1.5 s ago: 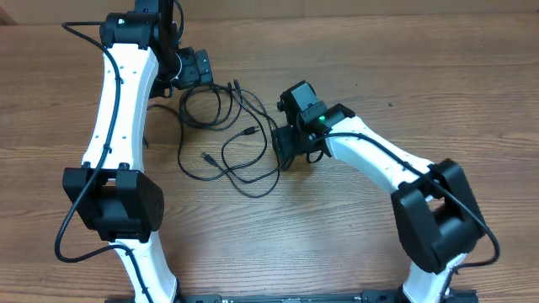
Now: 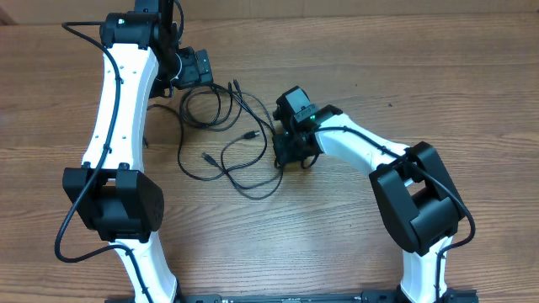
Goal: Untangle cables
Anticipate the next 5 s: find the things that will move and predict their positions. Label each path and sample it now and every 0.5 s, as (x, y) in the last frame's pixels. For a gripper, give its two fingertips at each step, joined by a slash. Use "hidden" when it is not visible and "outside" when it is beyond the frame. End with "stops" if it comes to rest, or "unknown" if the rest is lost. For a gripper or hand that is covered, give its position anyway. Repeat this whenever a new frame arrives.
short black cable: (238, 136) (266, 117) (293, 98) (332, 80) (372, 63) (413, 46) (455, 49) (498, 59) (508, 70) (509, 74) (509, 74)
robot's right gripper: (283, 154)/(283, 154) (286, 100)/(286, 100) (304, 39)/(304, 39) (332, 27)/(332, 27) outside outside outside outside outside (537, 99)/outside (510, 128)/outside

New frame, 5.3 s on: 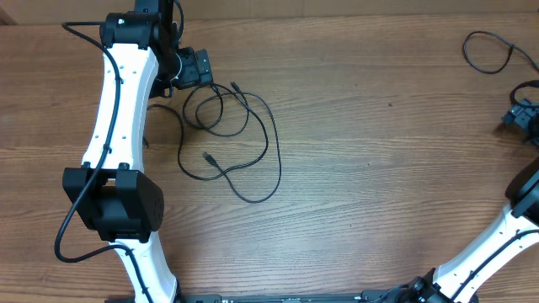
short black cable: (509, 74) (509, 74) (506, 66) (502, 53) stops
robot's right gripper: (514, 121)/outside (513, 111)/outside (519, 93)/outside (519, 69)/outside (498, 68)/(525, 89) (397, 56)/(433, 59) (292, 100)/(323, 89) (266, 122)/(293, 108) (258, 111)/(281, 97) (264, 106)/(287, 92) (257, 117)/(273, 105)

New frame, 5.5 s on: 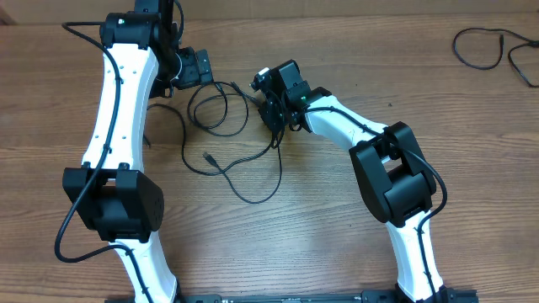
thin black USB cable: (241, 140) (253, 134) (287, 121) (377, 105) (415, 96) (466, 98) (488, 106) (501, 132) (504, 135) stops
robot's right gripper: (267, 110)/(267, 110) (280, 107)/(280, 107) (308, 73)/(308, 73) (417, 54)/(417, 54) (472, 44)/(472, 44) (510, 46)/(510, 46) outside outside outside outside (493, 105)/(522, 127)

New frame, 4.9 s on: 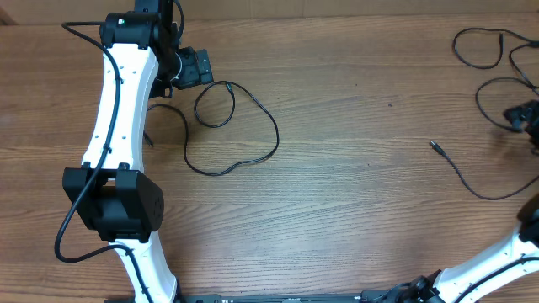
thin black USB cable: (505, 137) (505, 137) (505, 137) (505, 137) (505, 137) (505, 137) (505, 137) (506, 137) (506, 137) (507, 135) (509, 126)
robot's right gripper: (510, 111)/(536, 134) (446, 122)/(484, 136) (459, 123)/(501, 143) (449, 160)/(489, 185) (431, 204)/(460, 237) (436, 193)/(464, 226) (437, 189)/(465, 221) (445, 179)/(473, 209) (465, 182)/(493, 214) (472, 175)/(500, 207) (484, 159)/(512, 189)

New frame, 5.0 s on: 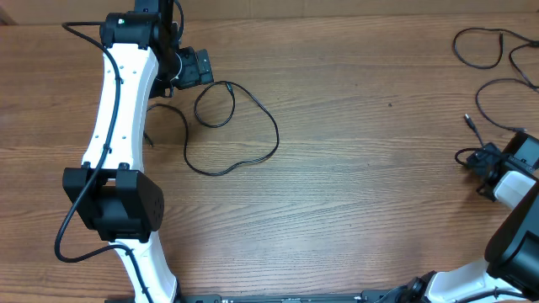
thin black USB cable: (510, 125) (510, 122) (512, 115) (513, 108) (514, 104) stops
robot's right gripper: (485, 158)/(512, 188) (488, 148)/(516, 177) (498, 134)/(527, 162) (508, 123)/(537, 150) (514, 113)/outside (497, 116)/(527, 141) (457, 73)/(493, 94) (338, 83)/(376, 86) (281, 100)/(314, 89) (246, 110)/(275, 92) (244, 112)/(270, 96)

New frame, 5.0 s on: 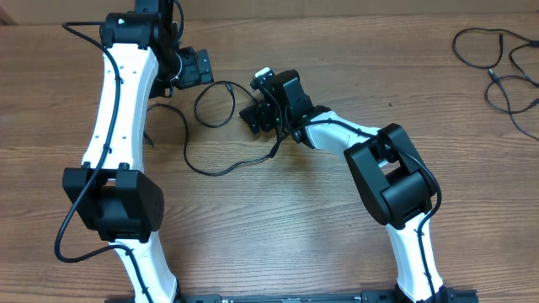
long thick black cable: (216, 126) (216, 126) (216, 126) (216, 127) (219, 125) (239, 118) (260, 127) (264, 131) stops
robot's right gripper: (244, 112)/(270, 96) (251, 110)/(264, 99) (254, 111)/(264, 99) (259, 106)/(260, 106) (263, 104)/(263, 104) (304, 91)/(304, 91) (327, 110)/(327, 110) (325, 114)/(343, 111) (297, 124)/(332, 121) (289, 175)/(311, 150) (285, 195)/(296, 169)

